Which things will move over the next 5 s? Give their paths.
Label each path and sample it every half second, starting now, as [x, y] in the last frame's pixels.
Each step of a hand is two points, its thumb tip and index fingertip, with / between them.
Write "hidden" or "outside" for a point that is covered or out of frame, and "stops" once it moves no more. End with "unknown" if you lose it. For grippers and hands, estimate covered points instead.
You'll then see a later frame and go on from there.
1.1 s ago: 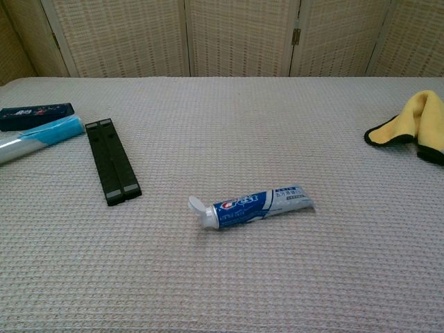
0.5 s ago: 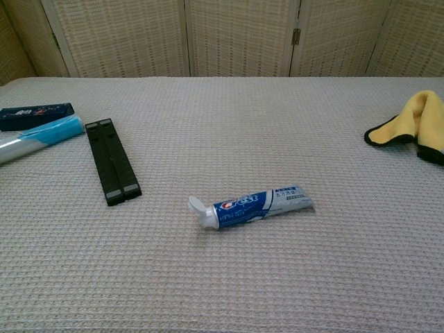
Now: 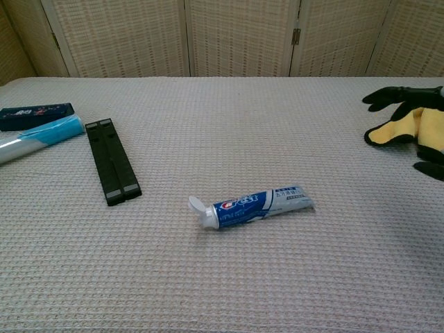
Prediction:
blue and white Crest toothpaste tube: [253, 207] [253, 207] [254, 207] [255, 206] [259, 189] [270, 148] [259, 147] [251, 151] [250, 153] [245, 148] [244, 141]
left robot hand: outside outside outside outside outside [11, 75]/[56, 63] [86, 121]/[147, 103] [119, 145]/[182, 126] [124, 162]/[181, 148] [120, 167]/[176, 150] [104, 137]/[154, 116]
right robot hand: [414, 166]/[363, 101] [285, 199]/[241, 153] [261, 213]/[233, 189] [260, 211]/[243, 196] [261, 195]/[244, 178] [273, 154]/[253, 139] [263, 153]/[242, 138] [254, 157]/[234, 141] [254, 159]/[233, 143] [248, 153]/[228, 136] [247, 146]/[229, 128]

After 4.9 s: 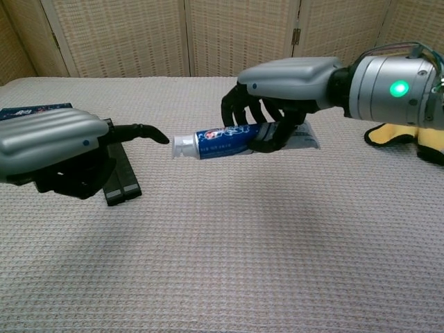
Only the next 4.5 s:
blue and white Crest toothpaste tube: [246, 139] [239, 147] [201, 150] [154, 145] [136, 136] [135, 139] [164, 145] [242, 177] [259, 194] [255, 196]
left robot hand: [113, 162]/[168, 142] [79, 70]/[115, 45] [53, 13]/[105, 4] [74, 0]/[134, 0] [103, 0]/[157, 5] [119, 10]/[167, 9] [101, 15]/[148, 12] [53, 41]/[93, 29] [35, 121]/[42, 36] outside
right robot hand: [248, 144]/[230, 128] [244, 152]/[228, 130] [207, 157]/[196, 130] [160, 154]/[154, 126] [143, 145]/[139, 117] [138, 146]/[134, 117] [166, 151]/[159, 122] [242, 179]/[226, 157] [295, 168]/[257, 138] [428, 94]/[385, 62]

